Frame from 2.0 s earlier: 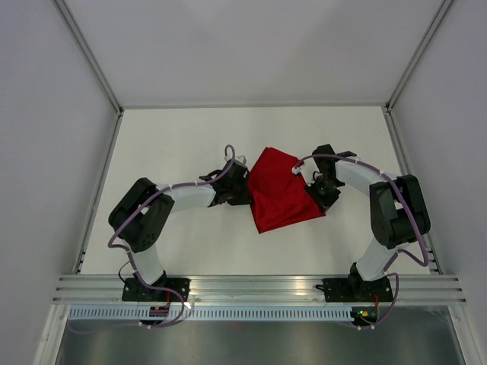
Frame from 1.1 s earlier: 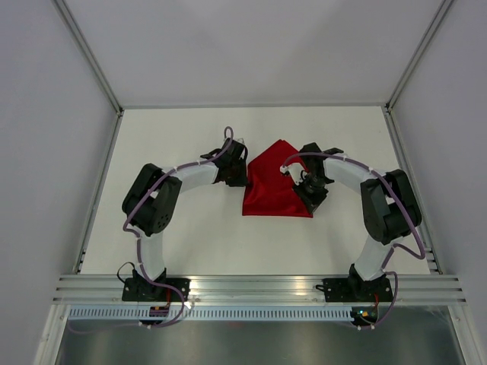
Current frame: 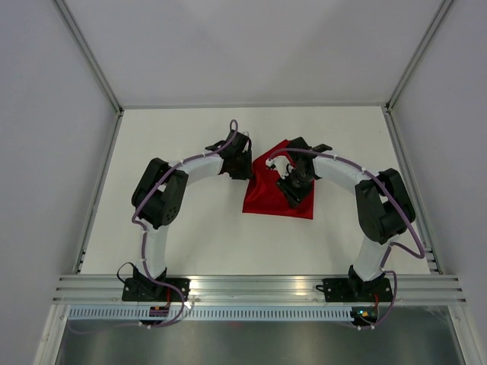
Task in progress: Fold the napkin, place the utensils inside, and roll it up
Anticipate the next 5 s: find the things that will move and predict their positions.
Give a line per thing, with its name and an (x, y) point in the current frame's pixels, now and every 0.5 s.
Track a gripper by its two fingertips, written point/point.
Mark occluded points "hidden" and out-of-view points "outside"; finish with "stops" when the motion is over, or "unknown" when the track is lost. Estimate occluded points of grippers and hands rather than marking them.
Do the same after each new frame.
robot's left gripper: (247, 178)/(252, 178) (240, 175)/(248, 174) (240, 171)/(248, 170) (248, 173)/(253, 173) (255, 180)/(256, 180) (255, 183)/(256, 183) (255, 180)/(258, 180) (248, 147)/(255, 147) (226, 139)/(235, 138) (225, 144)/(234, 143) (226, 147)/(235, 147)
robot's right gripper: (291, 207)/(296, 202) (295, 211)/(297, 209) (295, 211)/(297, 209) (295, 211)/(297, 209) (295, 211)/(297, 209) (295, 205)/(298, 202) (292, 191)/(298, 184) (287, 204)/(292, 194) (280, 216)/(283, 201) (280, 221)/(283, 203) (281, 215)/(282, 202)

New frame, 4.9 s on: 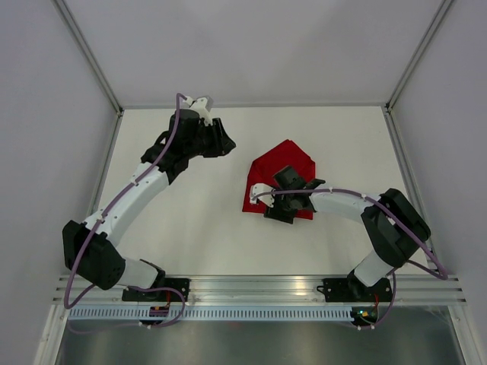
robot's left gripper: (226, 145)/(235, 144) (229, 158)/(238, 158) (226, 166)/(234, 166) (238, 181)/(245, 184) (264, 205)/(271, 213) (276, 206)/(282, 218) (277, 210)/(281, 223) (282, 215)/(283, 220) (285, 218)/(285, 219) stops
robot's right gripper: (280, 218)/(282, 203) (280, 212)/(281, 206) (281, 209)/(281, 207) (282, 209)/(282, 207) (283, 211)/(283, 210) (285, 216)/(285, 215) (286, 219)/(286, 217) (287, 218)/(287, 217) (289, 219)/(289, 217) (294, 217)/(295, 210) (300, 197)/(303, 188)

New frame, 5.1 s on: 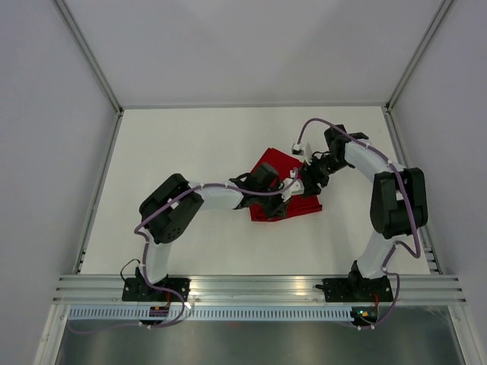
red cloth napkin: (282, 189) (276, 186) (272, 187) (270, 188) (269, 188) (268, 188) (270, 190) (274, 194) (277, 196) stops
robot's left gripper: (286, 215)/(286, 215) (281, 211)/(281, 211) (276, 214)/(276, 214) (275, 216)/(275, 216) (273, 216)/(273, 216) (271, 213)/(272, 214) (257, 194)/(262, 196) (232, 166)/(241, 169) (257, 195)/(266, 205) (273, 214)/(278, 226) (277, 215)/(281, 226)
robot's right gripper: (301, 196)/(305, 187) (302, 208)/(306, 195) (289, 215)/(291, 199) (279, 221)/(278, 204) (276, 215)/(276, 210) (275, 215)/(275, 212) (276, 217)/(276, 215) (278, 223)/(278, 221) stops

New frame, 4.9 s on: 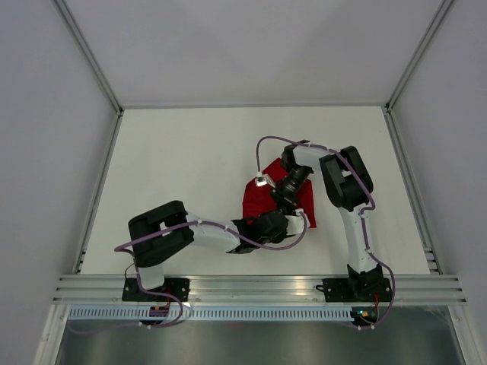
robot's left gripper: (275, 215)/(280, 227) (281, 222)/(282, 225) (283, 222)/(284, 224) (283, 222)/(283, 223) (282, 220)/(282, 221) (281, 220)/(281, 220) (281, 220)/(281, 221) (279, 221)/(279, 221) (274, 211)/(277, 213) (259, 178)/(265, 180) (247, 181)/(256, 187)
robot's right gripper: (281, 224)/(281, 223) (283, 224)/(283, 224) (286, 221)/(286, 217) (293, 198)/(295, 191) (301, 202)/(305, 190) (294, 217)/(296, 201) (285, 227)/(286, 211) (283, 221)/(283, 216) (282, 222)/(282, 218) (283, 220)/(282, 217) (285, 224)/(285, 222)

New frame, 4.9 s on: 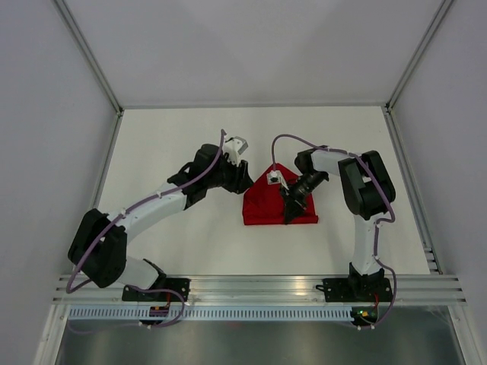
red cloth napkin: (279, 198) (284, 203) (284, 203) (283, 204) (284, 204) (282, 205) stops
robot's left gripper: (245, 178)/(253, 183) (272, 208)/(279, 220) (279, 219)/(284, 232) (286, 226)/(287, 227) (288, 226)/(288, 227) (285, 224)/(286, 225) (285, 225)/(285, 226) (284, 230)/(284, 231) (281, 230)/(282, 230) (274, 206)/(278, 210) (252, 182)/(259, 187)
robot's right gripper: (285, 222)/(284, 220) (287, 228)/(287, 226) (287, 228)/(287, 227) (289, 227)/(289, 226) (290, 225)/(290, 221) (303, 199)/(305, 191) (301, 221)/(304, 204) (287, 232)/(287, 214) (284, 229)/(284, 226) (283, 229)/(283, 226) (284, 225)/(284, 223)

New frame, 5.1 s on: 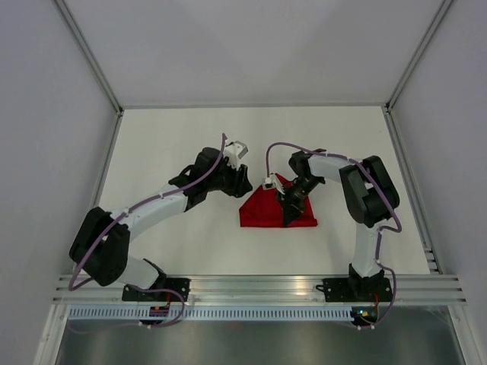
robot's left gripper: (244, 183)/(252, 187) (263, 204)/(271, 214) (276, 217)/(281, 229) (280, 219)/(282, 224) (284, 220)/(286, 226) (287, 218)/(288, 224) (285, 215)/(286, 218) (282, 220)/(283, 222) (280, 222)/(281, 223) (274, 212)/(278, 215) (257, 183)/(264, 188)
robot's right gripper: (284, 225)/(284, 223) (283, 224)/(283, 223) (283, 224)/(283, 223) (284, 224)/(284, 223) (287, 225)/(287, 221) (296, 207)/(297, 200) (308, 209)/(312, 194) (290, 226)/(291, 209) (285, 222)/(285, 219) stops

